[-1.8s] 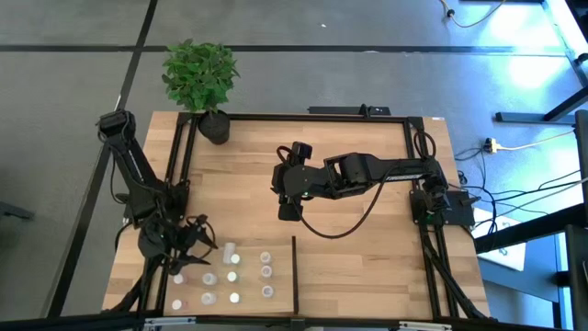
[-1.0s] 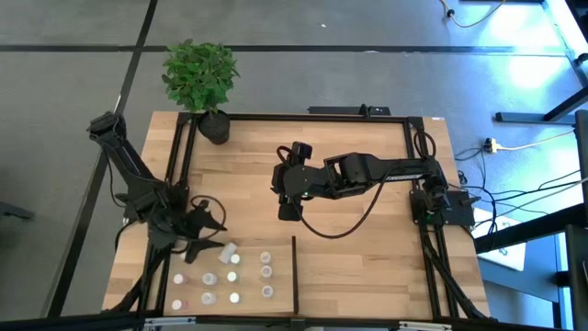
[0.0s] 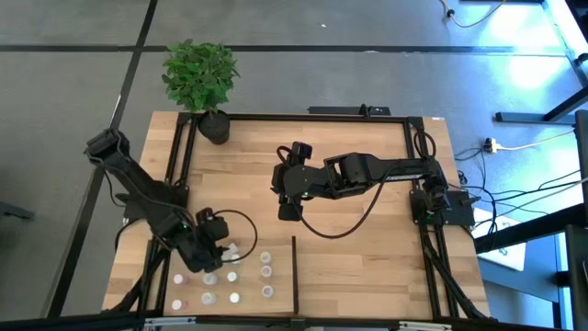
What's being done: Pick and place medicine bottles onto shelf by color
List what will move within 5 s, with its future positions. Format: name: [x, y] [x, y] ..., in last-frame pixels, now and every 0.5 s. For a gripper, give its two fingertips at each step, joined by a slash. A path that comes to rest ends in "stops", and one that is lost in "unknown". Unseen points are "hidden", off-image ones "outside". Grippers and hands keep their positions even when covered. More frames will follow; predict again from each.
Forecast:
robot's left gripper: [226, 235]/[229, 248] [227, 233]/[231, 249] [227, 235]/[232, 252] [230, 236]/[235, 253] [230, 235]/[236, 252] [231, 236]/[236, 251] [232, 240]/[234, 248] [233, 241]/[235, 246] [228, 240]/[233, 252] [218, 235]/[230, 246] [213, 244]/[228, 246]

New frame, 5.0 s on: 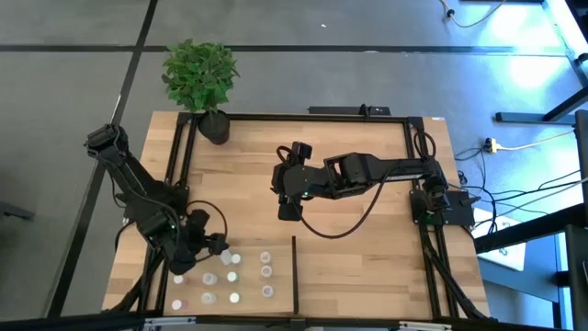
robot's left gripper: [213, 244]/[228, 246] [220, 237]/[234, 241] [223, 235]/[236, 240] [215, 220]/[231, 227] [202, 222]/[220, 227] [205, 230]/[224, 233] [206, 232]/[225, 231] [207, 235]/[226, 229] [205, 237]/[224, 229] [208, 239]/[226, 228] [206, 251]/[225, 238]
robot's right gripper: [271, 188]/[275, 168] [271, 188]/[275, 168] [271, 188]/[276, 168] [271, 188]/[275, 168] [271, 188]/[275, 168] [282, 240]/[271, 222] stops

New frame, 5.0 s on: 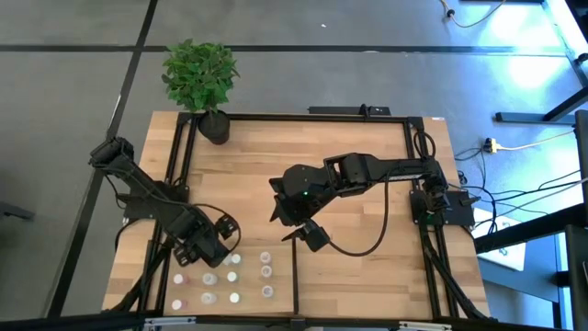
robot's left gripper: [206, 251]/[225, 238] [209, 251]/[227, 237] [212, 253]/[229, 239] [213, 254]/[228, 239] [215, 254]/[230, 239] [215, 253]/[229, 239] [216, 252]/[228, 241] [217, 251]/[227, 242] [218, 249]/[224, 243] [217, 248]/[224, 242] [212, 236]/[219, 231]

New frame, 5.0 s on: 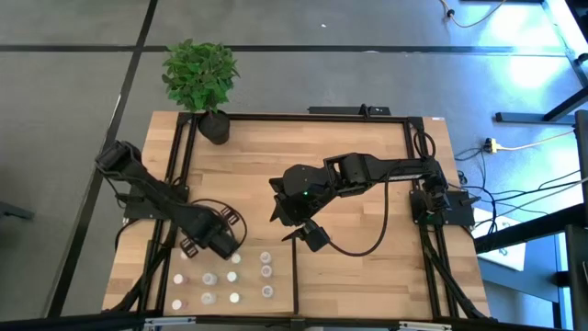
white medicine bottle: hidden hidden hidden hidden hidden hidden hidden hidden [235, 178] [231, 183] [224, 190]
robot's left gripper: [212, 236]/[219, 231] [200, 216]/[207, 210] [200, 202]/[206, 197] [204, 194]/[211, 190] [204, 193]/[211, 189] [210, 189]/[217, 186] [224, 179]/[232, 178] [231, 172]/[239, 173] [232, 170]/[240, 171] [233, 169]/[241, 172] [229, 173]/[237, 176]

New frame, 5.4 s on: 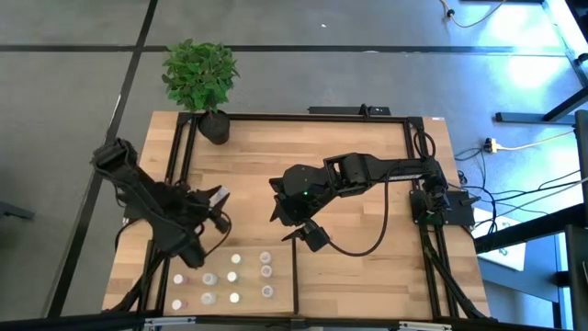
white medicine bottle: [219, 196] [221, 200] [218, 214] [222, 201] [225, 188] [228, 182] [231, 177] [234, 177] [236, 181] stops
robot's left gripper: [223, 187]/[229, 192] [226, 192]/[232, 199] [223, 207]/[227, 215] [225, 202]/[229, 210] [230, 184]/[235, 190] [230, 171]/[237, 176] [232, 169]/[239, 172] [236, 171]/[243, 175] [237, 175]/[244, 178] stops
robot's right gripper: [283, 241]/[271, 222] [283, 241]/[271, 222] [283, 241]/[271, 222] [283, 241]/[271, 222] [283, 241]/[271, 222] [283, 241]/[271, 222] [283, 241]/[271, 222] [283, 241]/[271, 222] [283, 241]/[271, 222] [278, 230]/[269, 211] [268, 195]/[267, 175]

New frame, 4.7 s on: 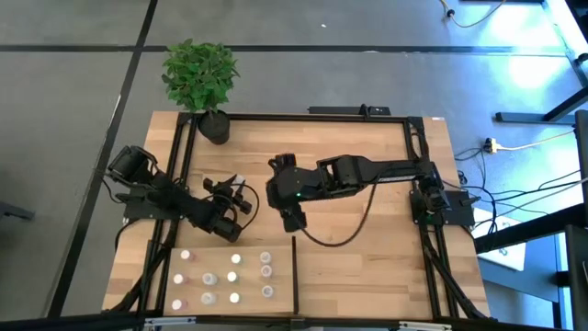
robot's left gripper: [238, 176]/[245, 180] [239, 176]/[246, 180] [239, 177]/[246, 180] [239, 177]/[246, 180] [240, 177]/[246, 180] [240, 177]/[246, 180] [238, 176]/[248, 181] [237, 176]/[248, 182] [236, 175]/[245, 185] [234, 179]/[240, 191] [212, 196]/[217, 207]
robot's right gripper: [270, 206]/[267, 186] [268, 194]/[267, 175] stops

